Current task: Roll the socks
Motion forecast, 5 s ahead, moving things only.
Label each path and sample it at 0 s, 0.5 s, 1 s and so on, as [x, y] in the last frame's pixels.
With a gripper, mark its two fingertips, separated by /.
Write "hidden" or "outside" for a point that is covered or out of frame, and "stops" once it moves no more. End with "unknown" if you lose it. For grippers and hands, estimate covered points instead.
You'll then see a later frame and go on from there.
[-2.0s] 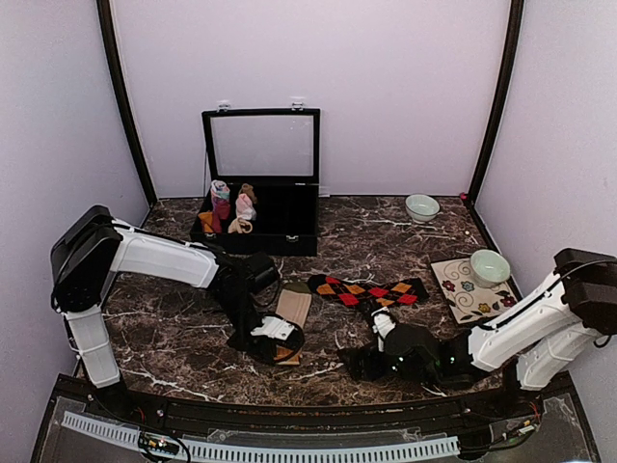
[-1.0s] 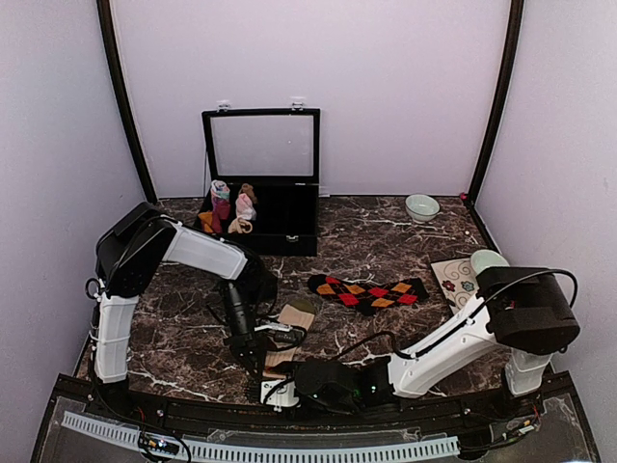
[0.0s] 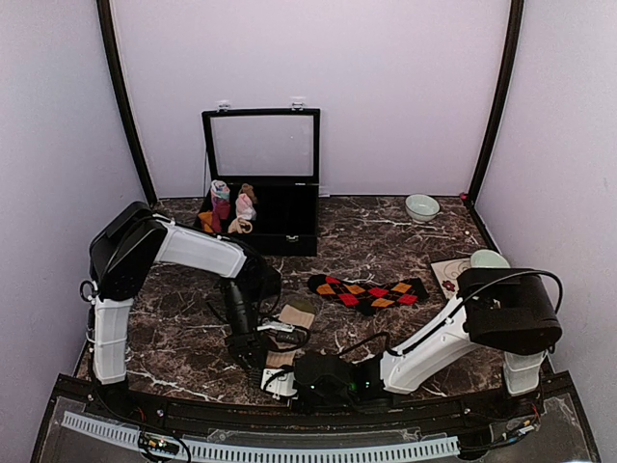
left gripper: [254, 377]/[264, 374] [229, 362]/[238, 359] [243, 365]/[252, 359] [257, 368]/[267, 360] [269, 369]/[278, 360] [277, 368]/[285, 359] [285, 367]/[292, 358] [278, 368]/[287, 361] [273, 369]/[282, 363] stops
right gripper: [255, 373]/[257, 386] [260, 357]/[262, 368] [270, 357]/[271, 368] [279, 358]/[280, 368] [286, 358]/[286, 368] [287, 357]/[288, 368] [288, 357]/[289, 368] [313, 345]/[316, 354] [324, 331]/[328, 337] [302, 318]/[307, 324] [307, 304]/[311, 311]

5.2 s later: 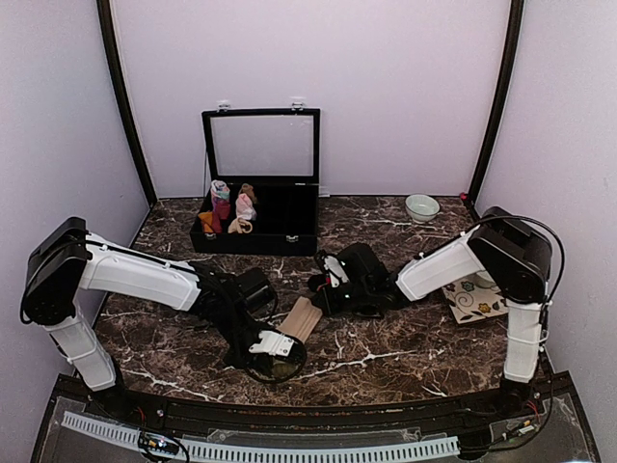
beige sock with olive toe: [298, 331] [300, 344] [300, 350] [295, 357] [295, 357] [294, 354] stops
left gripper: [270, 374]/[279, 367] [273, 385]/[280, 379] [271, 391]/[277, 387] [260, 396]/[267, 395] [259, 396]/[266, 394] [253, 396]/[260, 392] [237, 385]/[256, 378] [229, 379]/[258, 369] [254, 389]/[281, 380] [278, 390]/[290, 382] [274, 387]/[288, 380]
right gripper: [310, 299]/[315, 307] [328, 327]/[333, 333] [290, 375]/[293, 384] [260, 402]/[262, 413] [257, 399]/[259, 411] [265, 385]/[266, 396] [271, 383]/[274, 392] [277, 380]/[281, 388] [285, 374]/[288, 386] stops

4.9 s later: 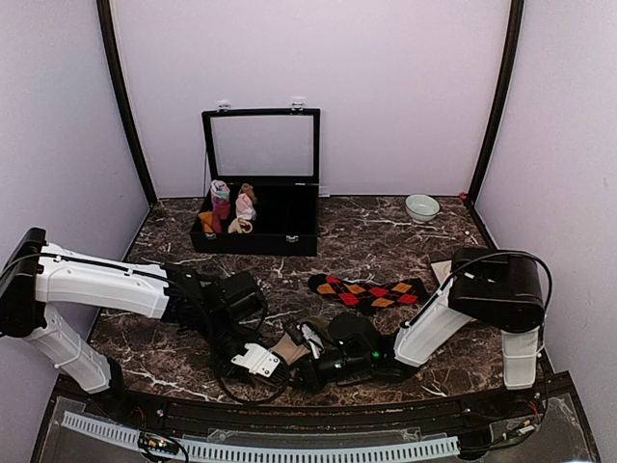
left gripper: [273, 388]/[287, 381] [280, 386]/[294, 377] [281, 387]/[294, 379] [287, 383]/[298, 376] [277, 379]/[287, 372] [277, 377]/[284, 372] [273, 374]/[284, 370] [265, 375]/[279, 371] [262, 378]/[277, 372] [254, 386]/[267, 377] [221, 376]/[245, 361]
right gripper: [289, 373]/[292, 385] [290, 372]/[293, 384] [290, 372]/[293, 384] [297, 372]/[301, 385] [307, 375]/[314, 389] [310, 366]/[319, 390] [267, 377]/[269, 387] [256, 372]/[257, 384] [259, 372]/[260, 383] [264, 368]/[268, 380] [273, 379]/[278, 386]

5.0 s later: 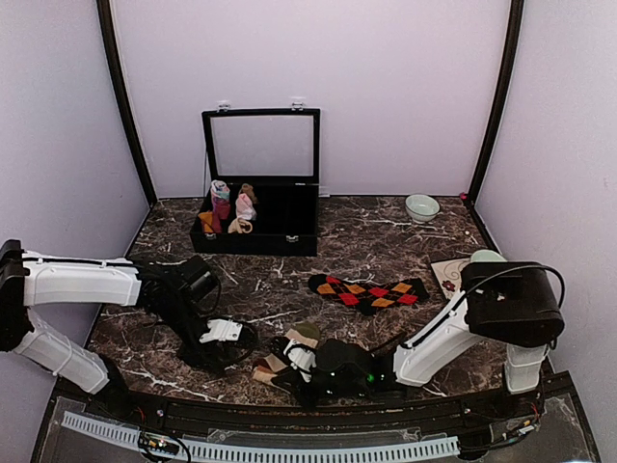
beige sock with olive toe: [286, 356] [290, 355] [291, 354] [293, 352] [297, 353] [302, 354] stops
left gripper: [218, 375]/[242, 360] [254, 381]/[275, 371] [271, 384]/[287, 375] [282, 387]/[294, 378] [284, 384]/[293, 376] [284, 380]/[291, 374] stops
right gripper: [272, 379]/[277, 386] [282, 374]/[288, 387] [287, 373]/[291, 387] [290, 373]/[293, 387] [310, 373]/[315, 389] [332, 373]/[339, 391] [365, 354]/[372, 379] [384, 327]/[390, 353] [360, 318]/[368, 339] [325, 318]/[332, 333] [295, 317]/[300, 327]

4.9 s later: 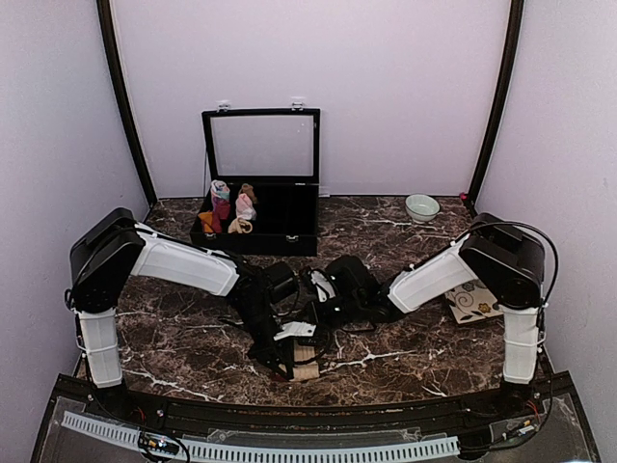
beige sock with olive toe: [303, 356] [303, 355] [303, 355] [301, 359] [298, 364] [297, 366] [295, 369] [294, 369] [293, 367] stops
left gripper: [287, 379]/[293, 375] [287, 379]/[293, 375] [287, 378]/[293, 375] [284, 381]/[291, 378] [277, 385]/[286, 382] [270, 386]/[281, 384] [263, 386]/[272, 381] [260, 384]/[268, 377] [262, 382]/[271, 374] [265, 380]/[275, 371] [286, 382]/[297, 374]
right gripper: [296, 317]/[302, 327] [300, 320]/[306, 330] [328, 332]/[337, 342] [325, 343]/[336, 367] [280, 366]/[286, 386] [268, 373]/[272, 387] [277, 374]/[282, 389] [284, 375]/[288, 389] [285, 376]/[288, 386] [286, 376]/[289, 384] [294, 373]/[298, 383]

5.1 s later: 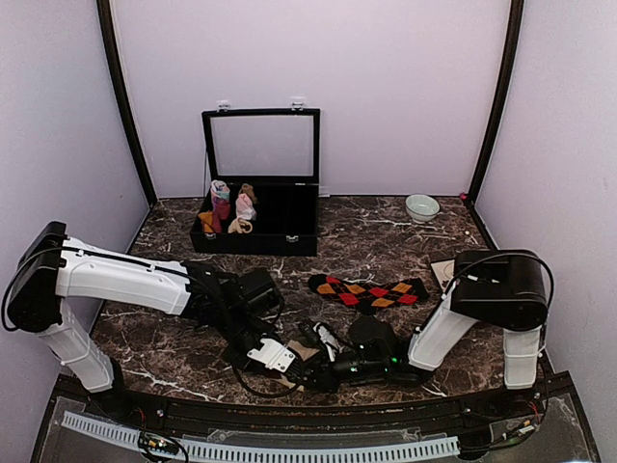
beige sock with olive toe: [298, 365] [300, 361] [301, 360] [303, 359] [304, 361] [310, 361] [312, 361] [314, 360] [314, 366] stops
left gripper: [291, 383]/[302, 374] [293, 382]/[303, 373] [303, 388]/[311, 379] [308, 388]/[316, 378] [311, 387]/[319, 379] [312, 382]/[323, 373] [292, 379]/[318, 373] [295, 380]/[302, 376] [294, 388]/[300, 385] [293, 393]/[300, 390] [289, 395]/[299, 390]
right gripper: [296, 372]/[300, 383] [300, 367]/[304, 379] [303, 365]/[308, 379] [306, 364]/[311, 378] [309, 354]/[316, 373] [326, 353]/[337, 372] [368, 332]/[376, 357] [347, 356]/[349, 396] [309, 388]/[311, 409] [287, 401]/[289, 414] [288, 390]/[291, 403]

